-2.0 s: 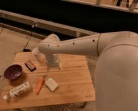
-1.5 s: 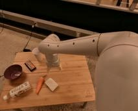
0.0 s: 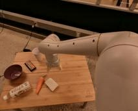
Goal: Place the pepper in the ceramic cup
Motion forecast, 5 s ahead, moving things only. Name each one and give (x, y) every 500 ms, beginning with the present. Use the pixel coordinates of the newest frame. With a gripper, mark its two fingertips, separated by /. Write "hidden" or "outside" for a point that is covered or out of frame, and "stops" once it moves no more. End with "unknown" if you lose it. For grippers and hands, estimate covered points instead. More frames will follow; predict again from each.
robot's right gripper: (49, 73)/(62, 72) (49, 73)/(62, 72) (49, 73)/(62, 72) (47, 74)/(60, 73) (36, 80)/(50, 77) (35, 80)/(48, 78) (35, 81)/(48, 78) (35, 79)/(48, 78) (36, 78)/(49, 77) (37, 77)/(50, 78) (33, 80)/(46, 80)

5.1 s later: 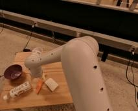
orange pepper: (40, 85) (40, 85) (40, 85) (42, 85) (43, 86) (43, 85) (41, 82) (39, 79) (36, 71) (31, 60) (31, 54)
robot's right gripper: (32, 81)/(45, 81) (33, 82)/(46, 81) (36, 82)/(47, 82) (40, 83)/(43, 83) (41, 83)/(42, 83) (41, 83)/(42, 83) (40, 80)/(41, 80) (39, 77)/(40, 77) (36, 69)/(37, 69) (30, 58)/(31, 58) (30, 51)/(31, 51)

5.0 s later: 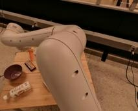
orange pepper: (31, 54) (34, 51) hidden hidden (34, 48) (37, 49) (38, 52) hidden hidden hidden hidden
robot's right gripper: (30, 51)/(31, 51) (34, 48)/(35, 48) (32, 47)/(33, 47) (30, 44)/(31, 44) (34, 43)/(35, 43) (36, 44)/(37, 44) (34, 47)/(41, 46) (30, 48)/(43, 45) (31, 50)/(43, 46) (32, 46)/(45, 44) (34, 43)/(47, 42)

